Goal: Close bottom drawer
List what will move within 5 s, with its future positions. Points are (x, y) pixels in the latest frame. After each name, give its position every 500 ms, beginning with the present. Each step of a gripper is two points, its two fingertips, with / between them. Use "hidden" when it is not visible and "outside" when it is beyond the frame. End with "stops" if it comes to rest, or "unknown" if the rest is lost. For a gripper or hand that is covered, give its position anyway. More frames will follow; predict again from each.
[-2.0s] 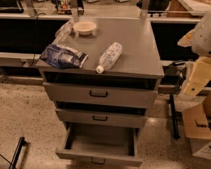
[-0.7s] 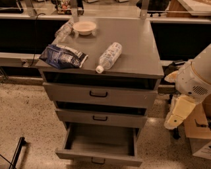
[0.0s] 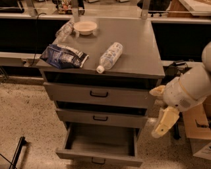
robot gripper with yellow fingers: (150, 92)/(154, 135) (140, 101)/(141, 144) (138, 105)/(139, 146) (135, 126)/(136, 167) (132, 129)/(133, 168) (125, 133)/(126, 168) (114, 142)/(117, 168) (111, 142)/(114, 168) (107, 141)/(111, 168) (105, 145)/(109, 168) (104, 147)/(107, 168)

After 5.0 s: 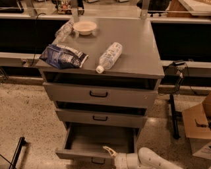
gray drawer with black handle: (100, 145) (100, 145) (100, 145) (100, 145) (100, 145) (100, 144) (100, 143) (100, 140) (101, 136) (101, 133) (102, 132)
robot gripper with yellow fingers: (104, 147)/(107, 168) (106, 156)/(109, 168) (108, 166)/(109, 168) (109, 166)/(110, 168) (111, 165)/(111, 167) (111, 164)/(111, 166) (109, 162)/(110, 164) (109, 156)/(109, 158) (110, 151)/(110, 153) (111, 147)/(111, 149) (113, 144)/(112, 146)

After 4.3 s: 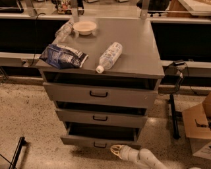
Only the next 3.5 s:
gray drawer with black handle: (101, 134) (101, 132) (102, 131) (102, 130) stops
robot gripper with yellow fingers: (111, 148)/(111, 150) (112, 145)/(112, 147) (113, 142)/(113, 144) (114, 140)/(114, 142) (114, 141)/(114, 142) (114, 141)/(113, 142) (114, 139)/(114, 141) (114, 138)/(114, 140)

